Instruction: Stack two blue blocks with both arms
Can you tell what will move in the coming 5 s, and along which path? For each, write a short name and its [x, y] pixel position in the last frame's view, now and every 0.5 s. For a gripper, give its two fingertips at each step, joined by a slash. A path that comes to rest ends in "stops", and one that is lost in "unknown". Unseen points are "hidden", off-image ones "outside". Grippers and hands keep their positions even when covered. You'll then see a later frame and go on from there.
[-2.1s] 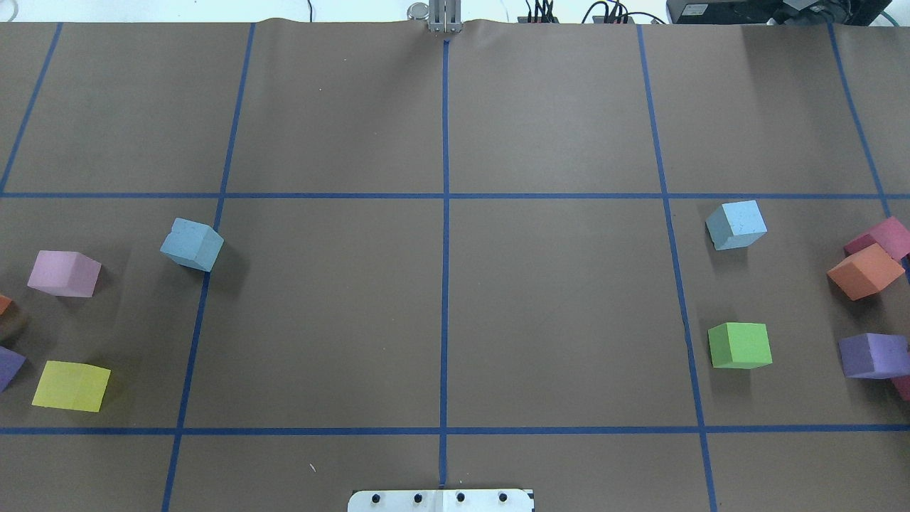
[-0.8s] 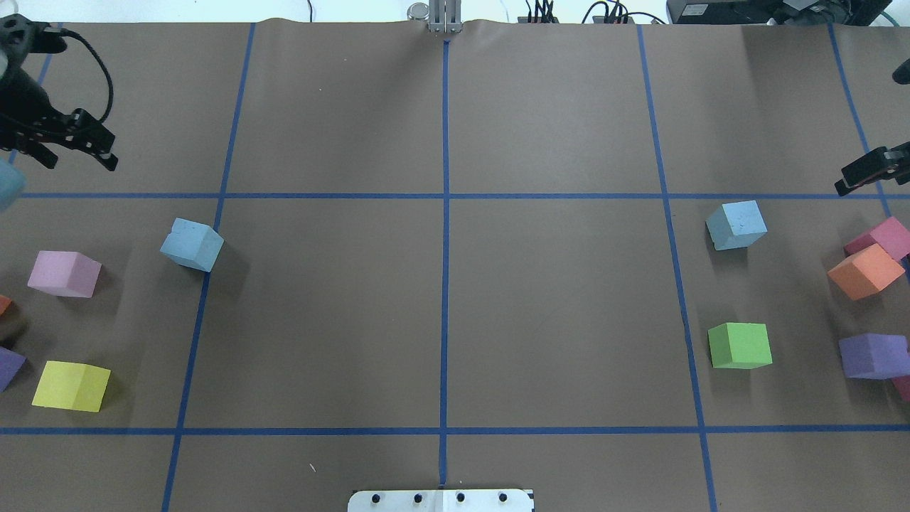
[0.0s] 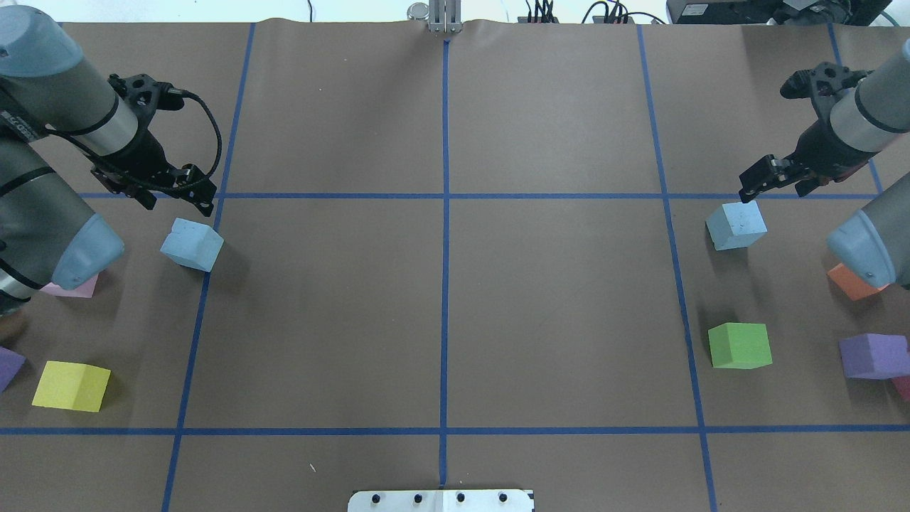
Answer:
robot's left gripper: [155, 205]/[207, 211] [161, 210]/[213, 219] [158, 216]/[208, 227] [154, 220]/[203, 233] [155, 222]/[203, 235] [155, 223]/[203, 235] [155, 223]/[203, 235] [156, 223]/[205, 235] [156, 224]/[205, 235] [155, 226]/[204, 238] [166, 233]/[213, 244]
robot's right gripper: [743, 197]/[795, 191] [730, 188]/[783, 185] [727, 193]/[780, 190] [721, 197]/[772, 195] [707, 203]/[757, 202] [706, 210]/[756, 207] [712, 215]/[761, 210] [725, 220]/[774, 213] [726, 222]/[774, 215] [722, 225]/[765, 218] [719, 226]/[761, 220]

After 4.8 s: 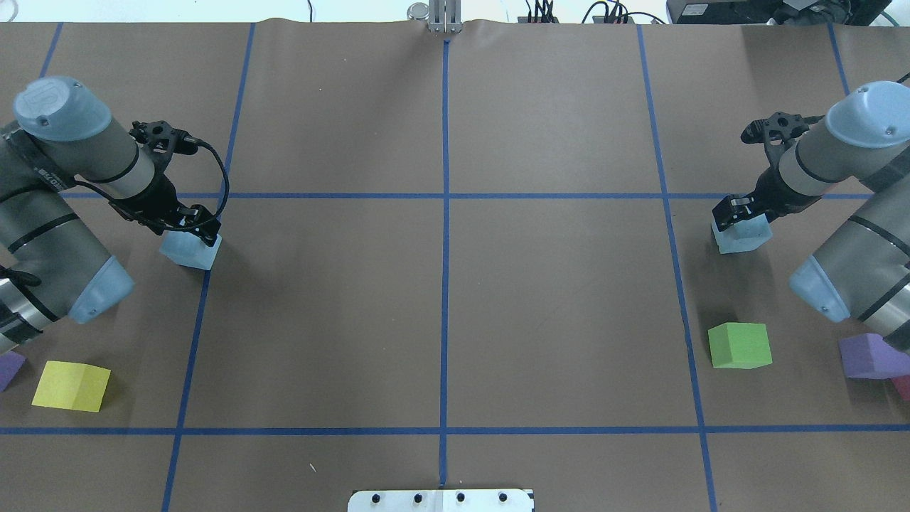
light blue block: [191, 246] [191, 246] [194, 246] [210, 235] [235, 221] [248, 216] [256, 213] [256, 213] [257, 213] [297, 206] [351, 209]
light blue block: [741, 230] [738, 230] [721, 228] [682, 215] [596, 217] [511, 227] [459, 235] [444, 244] stops
robot's left gripper: [163, 231]/[211, 241] [171, 236]/[212, 245] [184, 237]/[211, 243] [201, 228]/[229, 231] [228, 212]/[258, 212] [239, 211]/[270, 208] [243, 210]/[274, 207] [243, 210]/[274, 207] [244, 209]/[275, 206] [267, 202]/[297, 198] [341, 202]/[372, 198]
robot's right gripper: [720, 226]/[762, 219] [718, 228]/[755, 222] [704, 225]/[733, 219] [665, 207]/[696, 202] [570, 215]/[602, 214] [473, 221]/[506, 224] [447, 223]/[478, 228] [431, 235]/[461, 238] [426, 241]/[464, 243] [425, 216]/[476, 220] [460, 171]/[513, 175]

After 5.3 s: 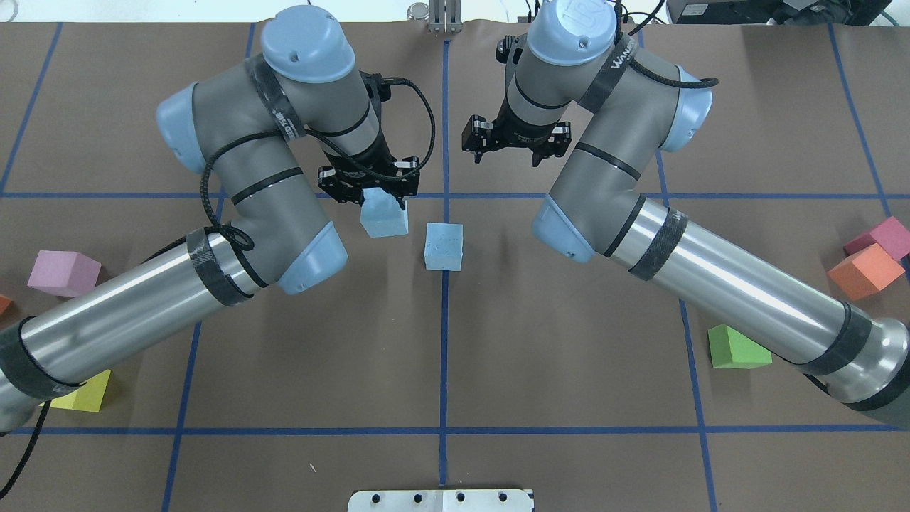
light blue block: [384, 213] [412, 231] [427, 240] [436, 244] [437, 242] [439, 239] stops
robot's left gripper: [368, 208]/[399, 206] [399, 224]/[430, 223] [414, 236]/[445, 235] [424, 238]/[456, 237] [426, 237]/[458, 236] [424, 233]/[455, 233] [423, 231]/[457, 231] [411, 225]/[465, 224] [369, 189]/[427, 186] [247, 141]/[307, 143] [48, 86]/[110, 102]
robot's right gripper: [479, 160]/[531, 163] [494, 158]/[546, 160] [502, 161]/[553, 162] [508, 163]/[558, 164] [511, 164]/[561, 165] [512, 166]/[562, 167] [514, 166]/[563, 167] [515, 166]/[564, 167] [536, 155]/[586, 156] [624, 173]/[675, 168] [760, 159]/[813, 158]

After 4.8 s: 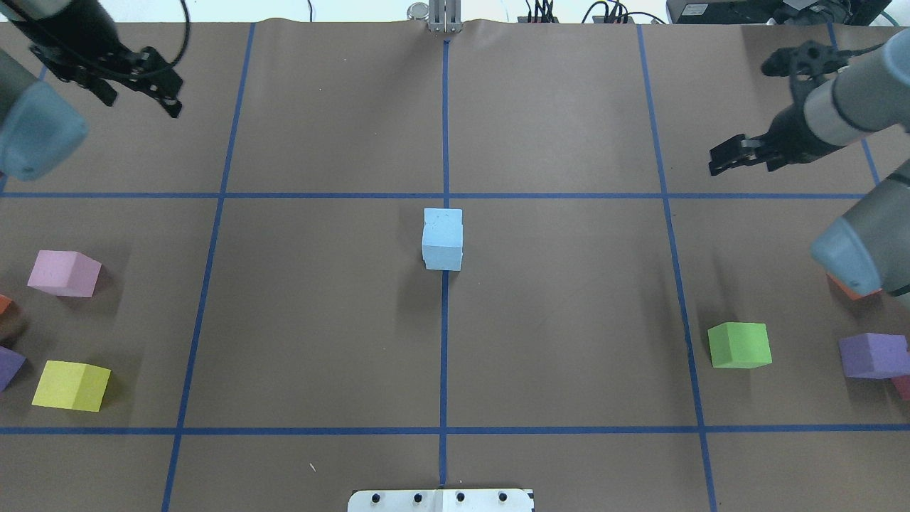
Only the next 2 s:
robot's left gripper: [114, 101]/[175, 113] outside outside outside outside
robot's right gripper: [712, 169]/[765, 165] [888, 167]/outside outside outside outside

